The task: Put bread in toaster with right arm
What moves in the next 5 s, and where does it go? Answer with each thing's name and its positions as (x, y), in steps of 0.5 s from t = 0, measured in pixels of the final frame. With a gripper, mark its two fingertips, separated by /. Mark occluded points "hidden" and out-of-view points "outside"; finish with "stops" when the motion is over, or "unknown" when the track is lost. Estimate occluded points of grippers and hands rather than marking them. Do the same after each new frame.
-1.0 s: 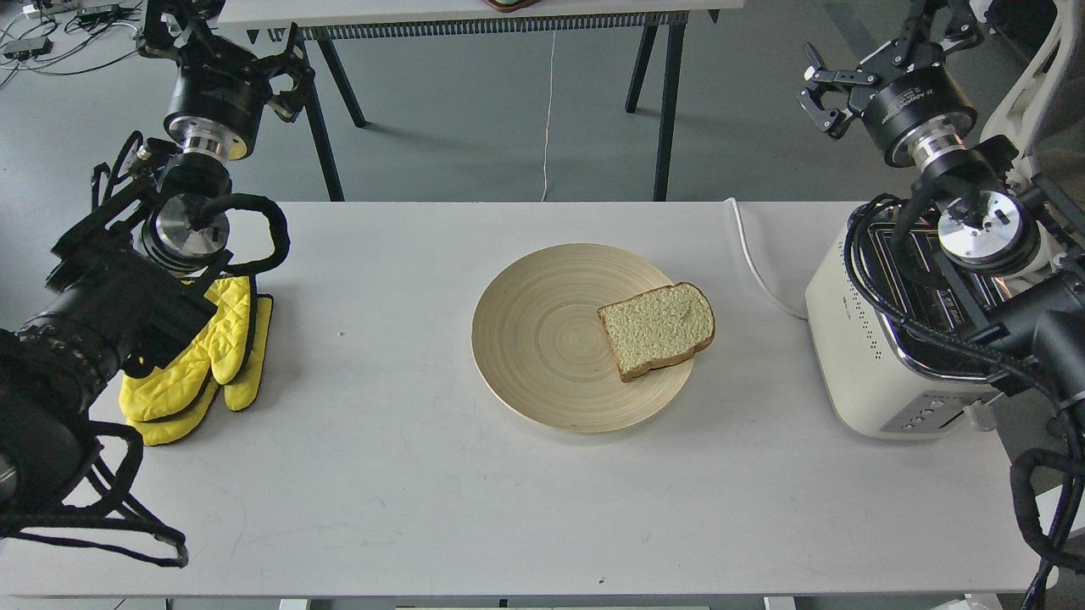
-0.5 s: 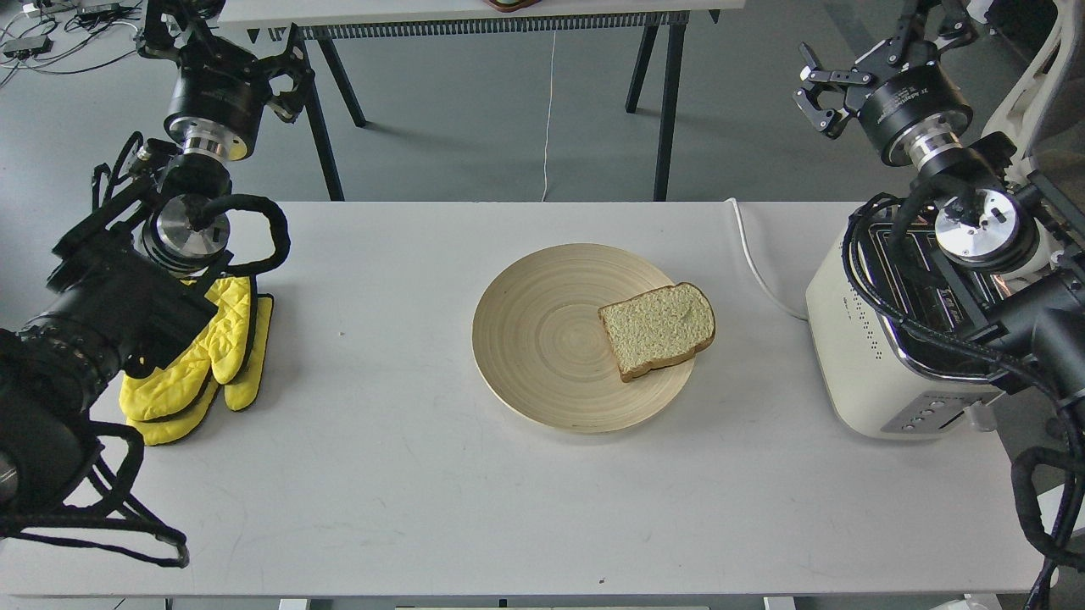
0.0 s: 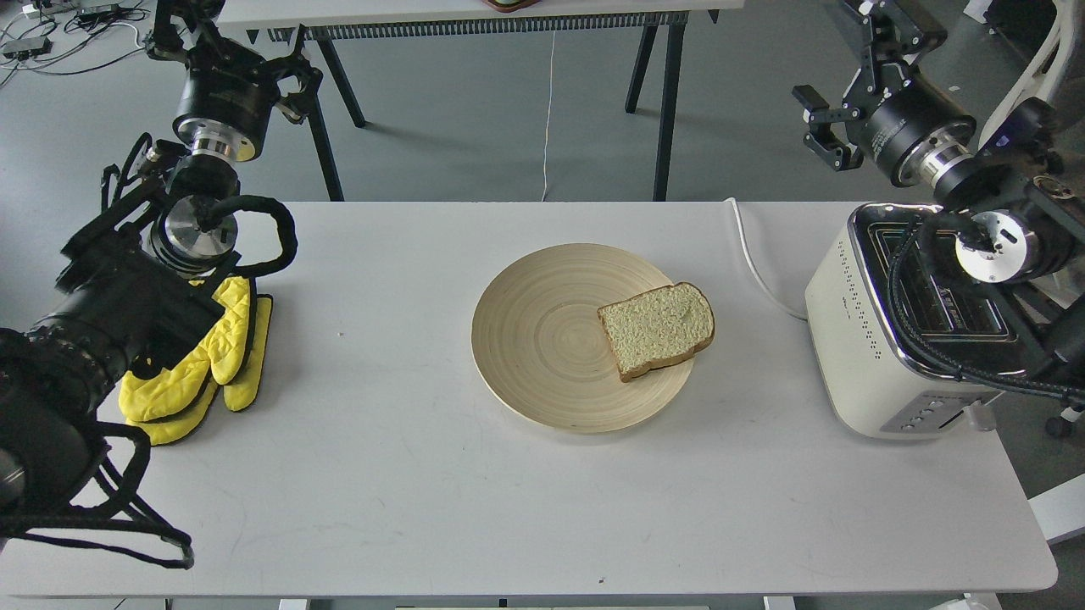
slice of bread: (656, 329) (656, 329) (656, 329) (656, 329) (648, 330) (646, 323) (703, 258) (853, 150) (960, 200) (961, 248) (957, 257)
robot's right gripper: (836, 13)/(802, 93) (730, 173)/(766, 210) (688, 274)/(728, 292) (691, 300)/(728, 316) (685, 315)/(701, 322) (692, 312)/(693, 312) (722, 250)/(722, 250) (919, 105)/(920, 105) (1028, 174)/(1028, 174) (1019, 214)/(1020, 214) (988, 226)/(1025, 229)

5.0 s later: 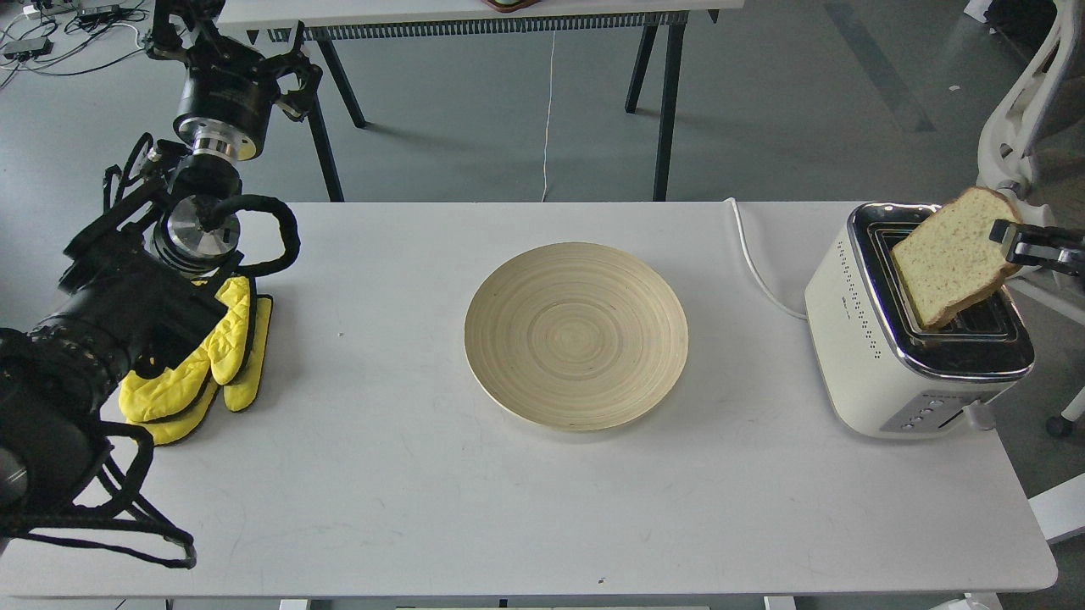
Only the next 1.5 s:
slice of bread: (958, 256) (942, 267) (927, 278) (916, 286)
robot's right gripper: (991, 226)/(1022, 229) (943, 151)/(1014, 164) outside outside

